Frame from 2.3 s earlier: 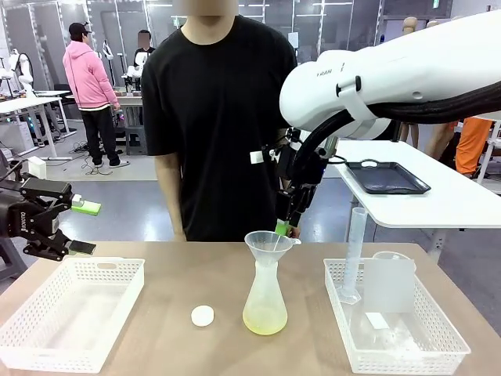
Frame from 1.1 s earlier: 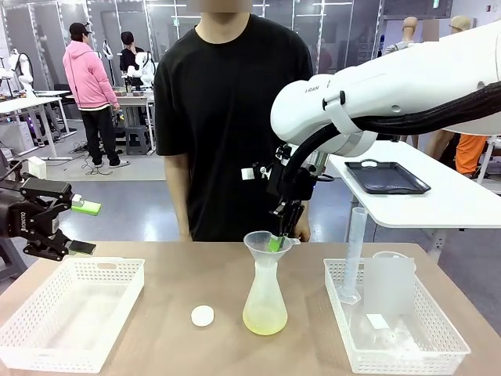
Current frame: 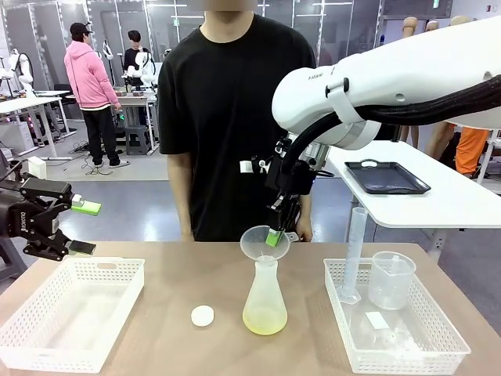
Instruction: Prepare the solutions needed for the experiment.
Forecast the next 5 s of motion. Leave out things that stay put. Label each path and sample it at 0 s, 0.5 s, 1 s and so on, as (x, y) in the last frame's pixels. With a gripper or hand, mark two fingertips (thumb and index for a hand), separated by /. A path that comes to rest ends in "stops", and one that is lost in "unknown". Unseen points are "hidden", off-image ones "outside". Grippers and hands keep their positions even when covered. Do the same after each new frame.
clear plastic funnel: (265, 251) (266, 237) (268, 222) (282, 216) (331, 210) (373, 212) (379, 215) (389, 230) (403, 267) (395, 283) (387, 302)
conical flask with yellow liquid: (265, 299) (265, 299) (265, 299) (265, 299) (265, 299) (265, 299) (265, 297) (265, 288) (262, 280) (254, 270) (250, 261)
white screw cap: (203, 316) (203, 316) (203, 316) (203, 316) (203, 316) (203, 316) (203, 316) (203, 316) (203, 316) (203, 316) (207, 298)
hand on the left: (193, 248)/(189, 258) (193, 248)/(189, 258) (193, 248)/(189, 258) (193, 244)/(188, 253) (202, 232)/(196, 241) (256, 247)/(246, 272) (264, 253)/(267, 278) (264, 244)/(271, 266) (259, 238)/(265, 258) (232, 255)/(225, 280) (216, 264)/(201, 289)
hand on the right: (298, 234)/(305, 242) (298, 234)/(305, 242) (298, 234)/(305, 242) (297, 235)/(303, 242) (298, 236)/(303, 243) (301, 234)/(305, 242) (303, 230)/(303, 237) (304, 225)/(307, 233) (281, 233)/(298, 244) (265, 231)/(276, 249) (259, 225)/(261, 248)
robot's right gripper: (272, 242)/(271, 243) (273, 232)/(272, 232) (275, 216)/(274, 216) (283, 209)/(282, 209) (340, 202)/(338, 202) (382, 206)/(381, 206) (387, 211)/(386, 211) (392, 218)/(391, 218) (415, 258)/(413, 257) (404, 282)/(402, 281) (399, 288)/(393, 286)

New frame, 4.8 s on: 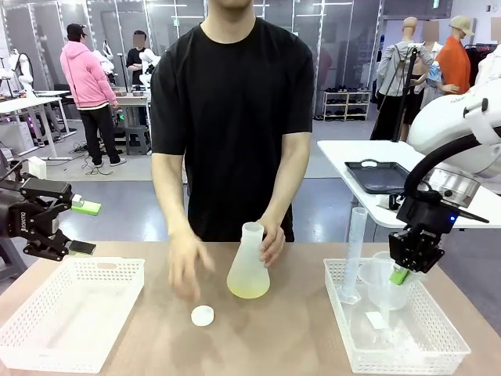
clear plastic funnel: (387, 288) (385, 323) (373, 316) (369, 308) stops
conical flask with yellow liquid: (249, 264) (250, 258) (243, 252) (245, 253) (245, 251) (243, 264) (231, 296) (229, 303) stops
white screw cap: (203, 316) (214, 271) (243, 216) (244, 217) (245, 216) (239, 227) (229, 260) (227, 267) stops
hand on the left: (213, 269)/(196, 298) (222, 257)/(207, 275) (242, 208)/(241, 220) (246, 193)/(237, 221) (244, 204)/(246, 223) (238, 220)/(236, 236) (235, 251)/(223, 267) (218, 225)/(214, 237) (178, 237)/(171, 242) (182, 237)/(177, 245) (245, 229)/(241, 238)
hand on the right: (258, 228)/(261, 250) (259, 222)/(261, 245) (250, 220)/(249, 234) (252, 220)/(251, 234) (252, 219)/(251, 233) (250, 229)/(271, 248) (290, 228)/(299, 234) (287, 231)/(289, 240) (284, 235)/(288, 241) (288, 234)/(290, 241) (307, 214)/(301, 220)
robot's right gripper: (398, 285)/(396, 284) (405, 290)/(388, 285) (406, 291)/(387, 285) (406, 291)/(387, 285) (403, 287)/(385, 280) (387, 254)/(372, 237) (380, 240)/(370, 201) (380, 223)/(380, 175) (374, 214)/(378, 166) stops

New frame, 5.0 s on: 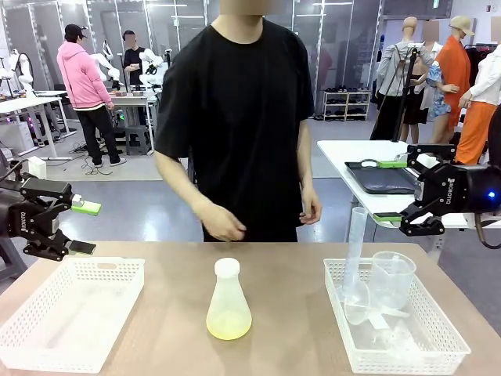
clear plastic funnel: (368, 305) (368, 305) (368, 305) (364, 272) (353, 202) (356, 172) (365, 173) (374, 173) stops
white plastic basket: (394, 315) (394, 315) (394, 315) (384, 278) (363, 202) (366, 172) (374, 173) (383, 174) stops
clear graduated cylinder: (354, 256) (354, 256) (354, 256) (353, 225) (342, 167) (345, 144) (355, 146) (364, 148) (370, 149) stops
clear plastic beaker: (391, 280) (391, 280) (391, 280) (386, 251) (368, 186) (365, 160) (374, 161) (383, 162) stops
hand on the left: (245, 229)/(241, 238) (344, 265)/(345, 277) (412, 343)/(417, 362) (389, 292)/(392, 306) (373, 206)/(366, 219) (382, 172)/(375, 184) (389, 173)/(381, 184) (395, 173)/(387, 184) stops
hand on the right: (307, 214)/(301, 220) (316, 219)/(321, 227) (344, 250)/(340, 258) (349, 223)/(343, 231) (346, 171)/(344, 181) (342, 145)/(339, 154) (347, 148)/(345, 157) (352, 151)/(350, 159) (355, 153)/(353, 161) outside outside
robot's left gripper: (101, 211)/(96, 248) (101, 211)/(96, 248) (114, 216)/(108, 233) (107, 249)/(112, 230) (105, 258)/(108, 228) (104, 258)/(107, 228) (122, 267)/(128, 237) (144, 298)/(160, 265) (156, 288)/(169, 260) (165, 288)/(176, 262) (167, 291)/(177, 265)

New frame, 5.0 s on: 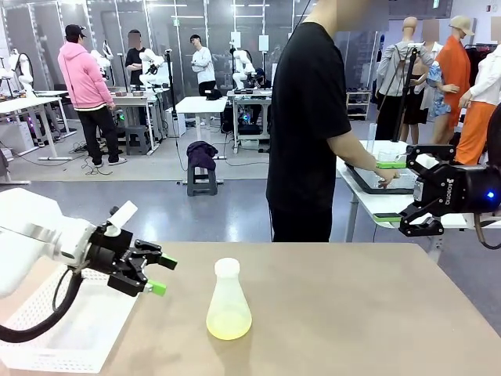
robot's left gripper: (167, 291)/(177, 265) (192, 297)/(200, 271) (202, 304)/(209, 278) (210, 301)/(215, 274) (220, 297)/(224, 269) (228, 299)/(232, 272) (235, 302)/(241, 276) (240, 304)/(248, 282) (242, 297)/(247, 284) (249, 288)/(249, 288) (240, 294)/(247, 280)

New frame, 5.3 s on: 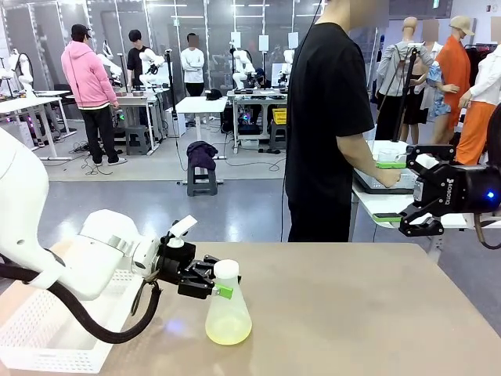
conical flask with yellow liquid: (228, 307) (211, 288) (195, 269) (152, 241) (91, 229) (66, 247) (68, 270) (76, 287) (77, 292) (79, 296) (80, 300)
white screw cap: (226, 269) (207, 248) (188, 228) (139, 199) (77, 187) (51, 206) (57, 232) (66, 250) (67, 255) (67, 260) (68, 264)
hand on the left: (400, 175)/(391, 186) (400, 175)/(391, 186) (400, 175)/(391, 186) (400, 175)/(391, 186) (400, 175)/(391, 186) (401, 175)/(391, 186) (401, 175)/(391, 186) (401, 175)/(391, 186) (404, 121)/(401, 124) (406, 68)/(411, 63) (408, 22)/(417, 14)
robot's left gripper: (238, 295)/(246, 281) (234, 290)/(243, 276) (217, 265)/(228, 251) (162, 228)/(174, 213) (83, 205)/(95, 191) (62, 229)/(74, 217) (65, 253)/(78, 241) (73, 272)/(85, 259) (80, 287)/(92, 271) (77, 289)/(93, 270) (64, 306)/(88, 280)

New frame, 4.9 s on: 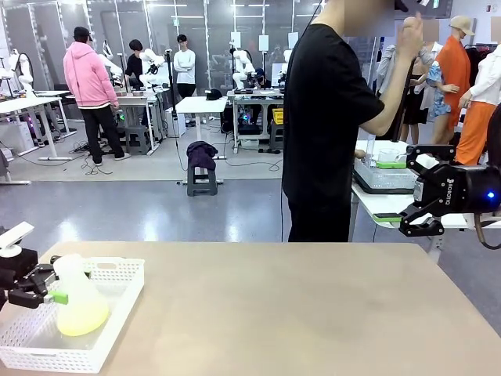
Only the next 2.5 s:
hand on the left: (409, 25)/(419, 13) (410, 30)/(419, 26) (408, 101)/(417, 98) (395, 173)/(399, 180) stops
robot's left gripper: (65, 305)/(89, 278) (62, 306)/(86, 279) (63, 306)/(87, 279) (57, 303)/(80, 277) (20, 280)/(46, 257) outside/(19, 254)

